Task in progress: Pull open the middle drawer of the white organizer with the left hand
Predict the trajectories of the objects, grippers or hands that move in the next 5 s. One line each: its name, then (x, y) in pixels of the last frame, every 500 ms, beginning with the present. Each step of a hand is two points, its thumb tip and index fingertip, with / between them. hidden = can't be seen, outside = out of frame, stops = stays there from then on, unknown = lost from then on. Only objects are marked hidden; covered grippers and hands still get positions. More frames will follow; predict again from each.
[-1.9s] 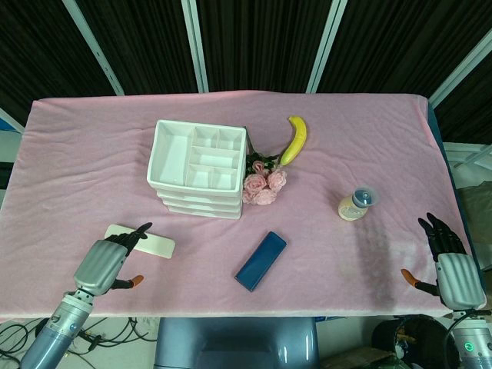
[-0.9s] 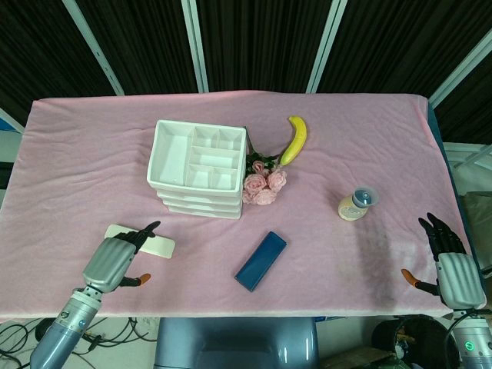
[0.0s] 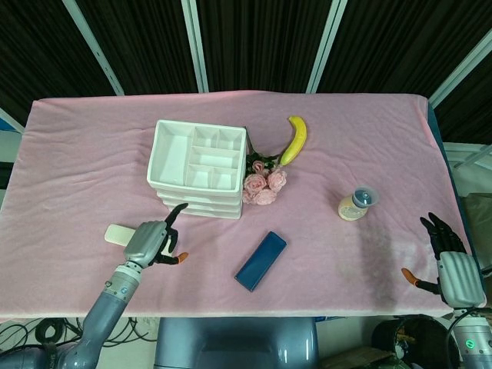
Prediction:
clear plastic drawer: (201, 178) (201, 178) (201, 178) (202, 178) (203, 181) (200, 186) (200, 187) (200, 187) (200, 187) (200, 189) (198, 200)
left robot hand: (187, 254)/(187, 204) (203, 251)/(198, 202) (211, 248)/(206, 201) (218, 247)/(210, 200) (222, 249)/(215, 205) (220, 255)/(220, 222) (212, 262)/(213, 222) (196, 248)/(203, 207) (186, 237)/(195, 200) (182, 233)/(188, 204) (178, 239)/(183, 217)

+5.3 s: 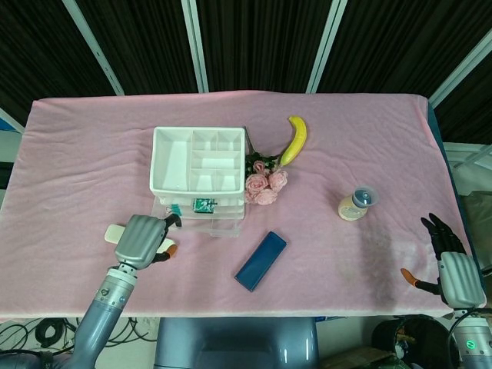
clear plastic drawer: (197, 211) (195, 220) stops
small green circuit board: (204, 205) (203, 215) (202, 217) (203, 218) (203, 218) (203, 218) (203, 218) (204, 218) (203, 220) (204, 220) (188, 210)
teal binder clip: (175, 210) (173, 219) (172, 222) (173, 224) (173, 224) hidden hidden hidden hidden hidden hidden
left robot hand: (175, 246)/(180, 226) (173, 255)/(178, 235) (172, 260)/(178, 235) (172, 258)/(182, 216) (178, 235)/(187, 203) (185, 228)/(194, 203) (191, 231)/(200, 208) (195, 231)/(203, 210) (197, 229)/(205, 213) (201, 227)/(207, 213) (186, 217)/(192, 203)

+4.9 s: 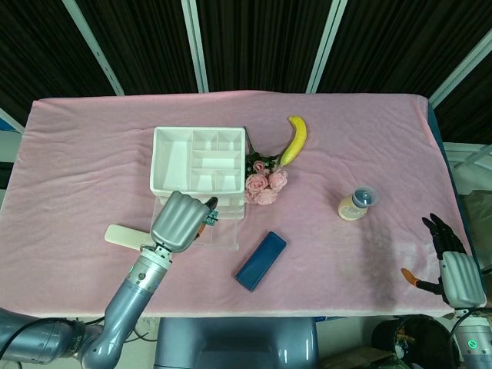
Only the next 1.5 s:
small green circuit board: (207, 216) (138, 194) (113, 215) (116, 228)
left robot hand: (204, 223)/(211, 209) (137, 202)/(141, 187) (111, 222)/(116, 208) (115, 235)/(120, 222)

